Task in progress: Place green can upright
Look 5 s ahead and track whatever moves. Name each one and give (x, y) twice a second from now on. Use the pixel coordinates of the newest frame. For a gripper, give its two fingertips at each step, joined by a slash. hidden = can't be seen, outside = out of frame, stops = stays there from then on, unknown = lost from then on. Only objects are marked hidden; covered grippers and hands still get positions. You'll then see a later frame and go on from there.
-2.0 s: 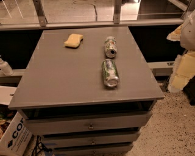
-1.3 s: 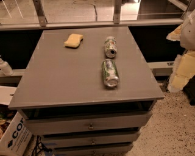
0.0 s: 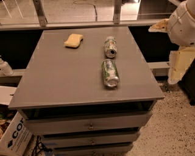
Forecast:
robot gripper: (149, 30)/(171, 83) (140, 29)/(172, 76) (130, 33)/(172, 72) (129, 34)/(173, 71) (126, 37)/(171, 70) (118, 45)/(165, 68) (110, 52)/(157, 66) (104, 60)/(149, 71) (98, 68)/(142, 76) (94, 77)/(133, 83) (91, 81)/(128, 86)

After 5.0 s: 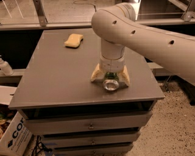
green can: (111, 76) (110, 76) (108, 76) (105, 76) (105, 75) (105, 73) (105, 68) (105, 67) (105, 65) (105, 62) (103, 59)
robot gripper: (91, 81)/(128, 86) (98, 80)/(122, 83) (98, 80)/(118, 82) (95, 80)/(116, 81) (93, 81)/(115, 81) (93, 79)/(115, 78) (96, 75)/(115, 71) (95, 75)/(115, 71) (95, 73)/(113, 67) (95, 69)/(110, 63) (94, 66)/(107, 59)

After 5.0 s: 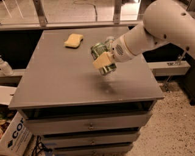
green can: (103, 59) (103, 60) (103, 59) (102, 58) (101, 58) (100, 57) (99, 55) (101, 55) (102, 57) (104, 60) (105, 62)
robot gripper: (94, 66)/(107, 59) (94, 67)/(106, 59) (94, 67)/(105, 58) (94, 67)/(103, 56) (94, 67)/(103, 56) (93, 65)/(100, 54) (93, 63)/(99, 51) (95, 64)/(100, 51) (96, 66)/(101, 53) (98, 69)/(103, 57) (99, 71)/(104, 58)

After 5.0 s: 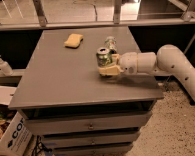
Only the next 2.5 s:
robot gripper: (99, 71)/(104, 58) (99, 71)/(104, 58) (98, 71)/(104, 58) (97, 76)/(105, 56) (107, 80)/(115, 52) (116, 80)/(124, 49)

